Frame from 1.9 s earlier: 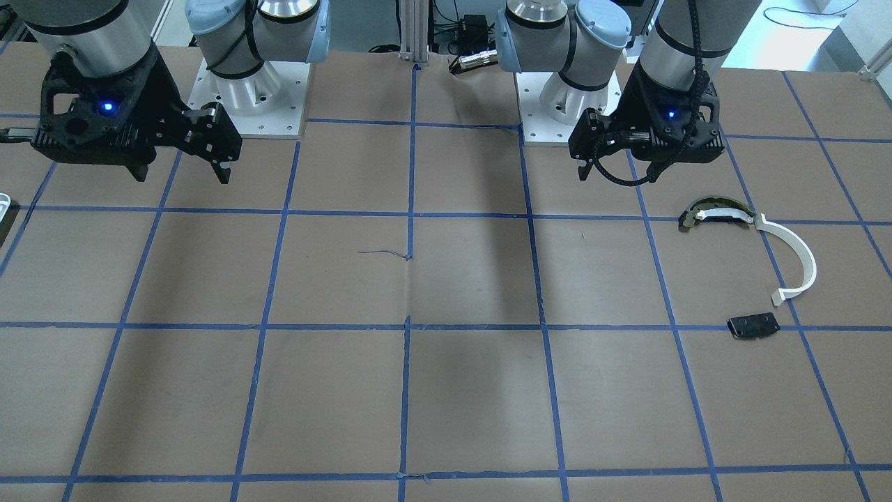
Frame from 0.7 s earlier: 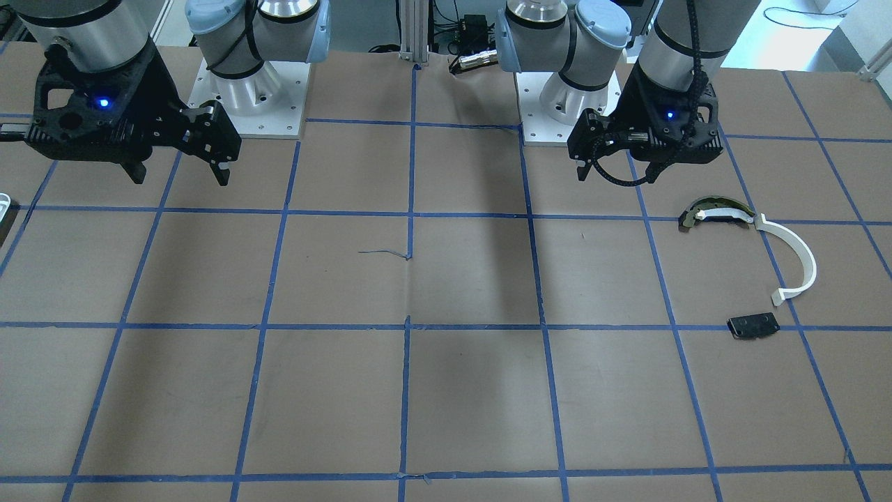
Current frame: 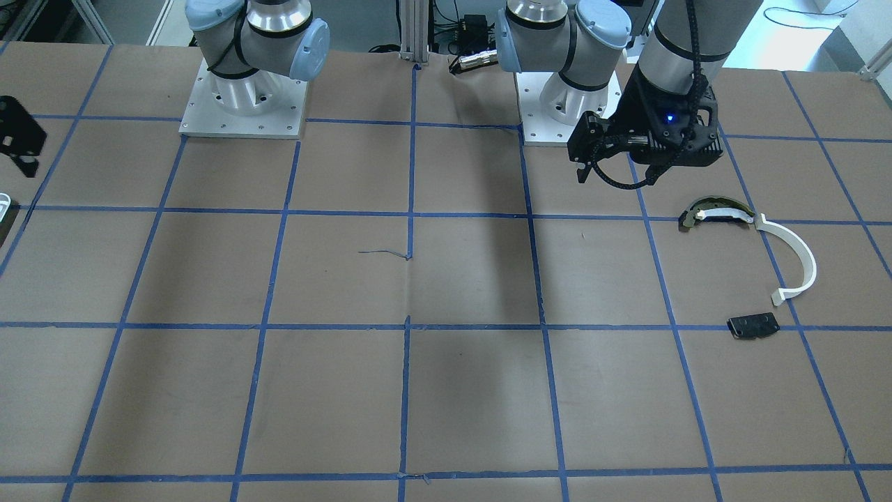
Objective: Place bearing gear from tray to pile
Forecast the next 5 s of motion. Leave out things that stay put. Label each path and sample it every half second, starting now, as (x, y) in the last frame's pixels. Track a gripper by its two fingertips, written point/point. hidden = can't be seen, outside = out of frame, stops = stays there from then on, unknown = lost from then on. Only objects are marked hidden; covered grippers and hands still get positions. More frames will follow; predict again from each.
robot's right gripper: (39, 170)/outside outside outside outside outside outside outside outside outside outside outside

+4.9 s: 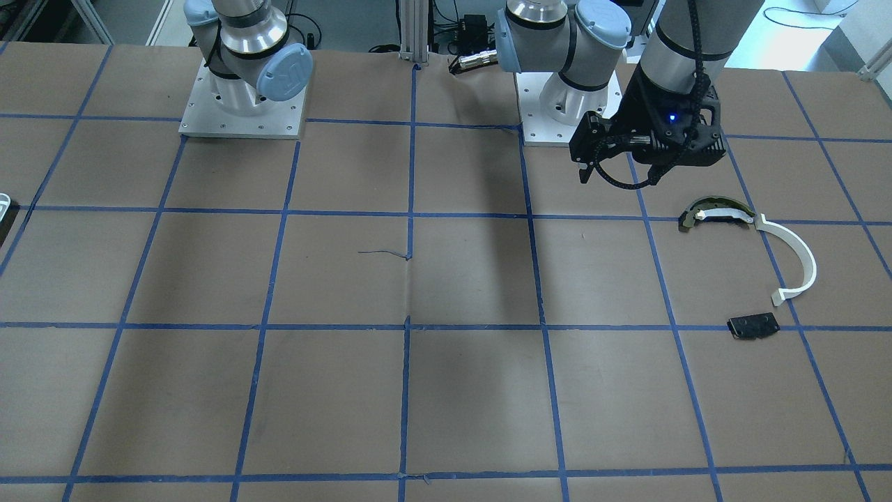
robot's left gripper: (647, 181)/(585, 179) (648, 181)/(585, 178) (647, 182)/(585, 180) (647, 183)/(585, 181) (657, 190)/(596, 190) (657, 215)/(598, 217) (626, 252)/(567, 254) (554, 310)/(497, 305) (491, 335)/(439, 324) (454, 345)/(405, 331) (447, 344)/(400, 331)
robot's right gripper: outside (70, 164)/(52, 159) (285, 210)/(269, 206) (424, 288)/(410, 287) (436, 299)/(423, 300) (440, 292)/(396, 293) (380, 269)/(317, 274) (180, 207)/(110, 214) outside outside outside

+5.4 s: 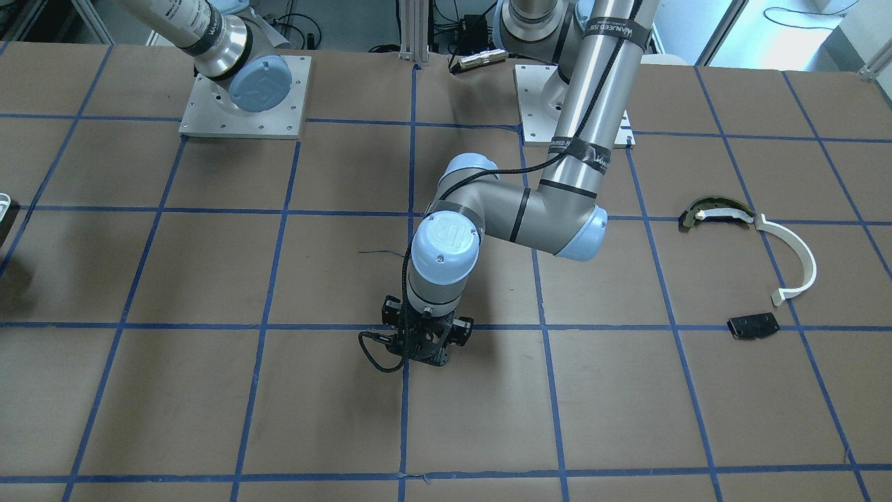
robot's left gripper: (443, 343)/(402, 332) (434, 340)/(408, 333) (424, 336)/(411, 332) (499, 346)/(485, 343) (662, 336)/(647, 335) (774, 289)/(761, 288) (773, 260)/(761, 259) (762, 260)/(751, 260) (758, 269)/(740, 269) (782, 286)/(739, 285) (749, 317)/(697, 313)
robot's right gripper: outside outside outside outside outside outside (142, 174)/(122, 172) (341, 224)/(325, 224) (426, 277)/(412, 277) (432, 287)/(418, 287) (439, 287)/(410, 288)

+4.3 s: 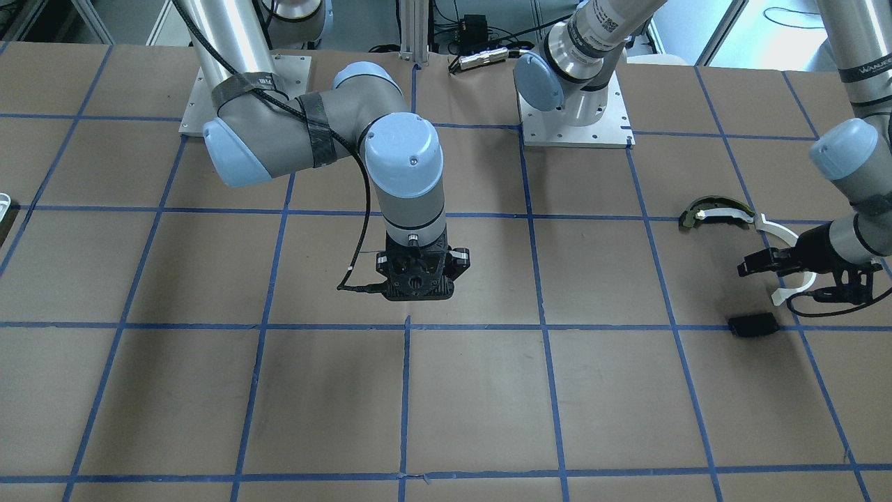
robot's left gripper: (771, 273)/(738, 273) (773, 307)/(724, 303) (711, 322)/(658, 318) (600, 320)/(544, 315) (505, 315)/(451, 305) (475, 321)/(425, 309) (462, 320)/(417, 308) (459, 318)/(422, 308) (454, 316)/(427, 309) (450, 317)/(437, 314) (535, 331)/(521, 328)
robot's right gripper: (431, 285)/(418, 285) (435, 286)/(416, 287) (436, 284)/(389, 285) (314, 233)/(255, 232) (231, 194)/(169, 188) (227, 192)/(165, 184) (230, 200)/(164, 188) (244, 200)/(176, 189) (246, 199)/(174, 194) stops

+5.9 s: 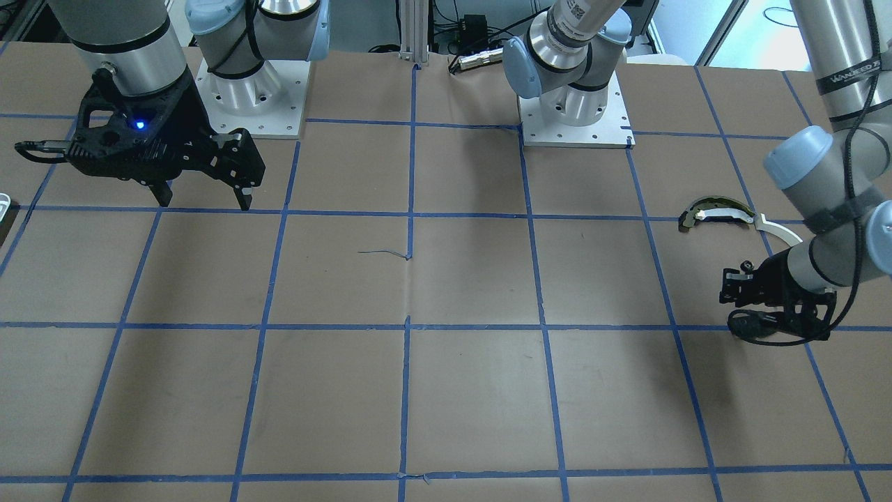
robot's left gripper: (733, 300)/(720, 297) (750, 275)/(739, 272) (748, 272)/(737, 270) (748, 269)/(738, 266) (752, 268)/(733, 265) (763, 269)/(723, 262) (754, 266)/(714, 260) (750, 265)/(718, 261) (776, 266)/(731, 260) (778, 257)/(723, 250) (750, 211)/(685, 204)

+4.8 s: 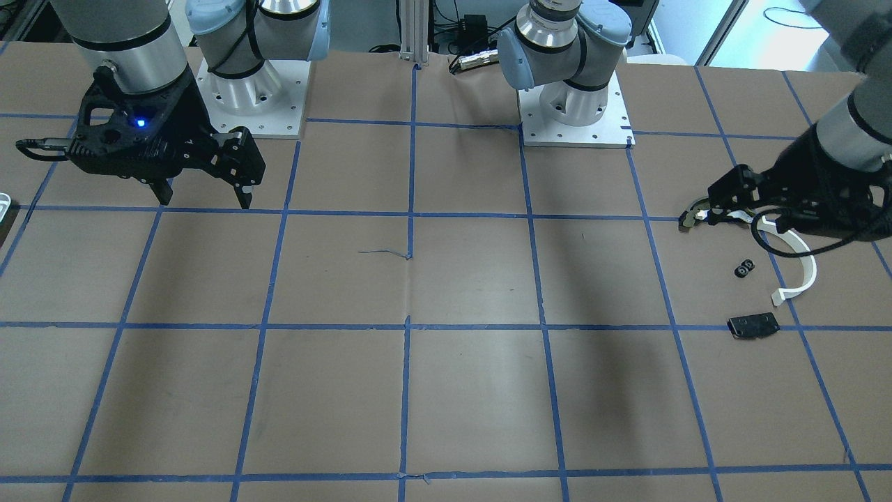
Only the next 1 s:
robot's left gripper: (770, 225)/(707, 217) (692, 205)/(629, 201) (625, 195)/(562, 188)

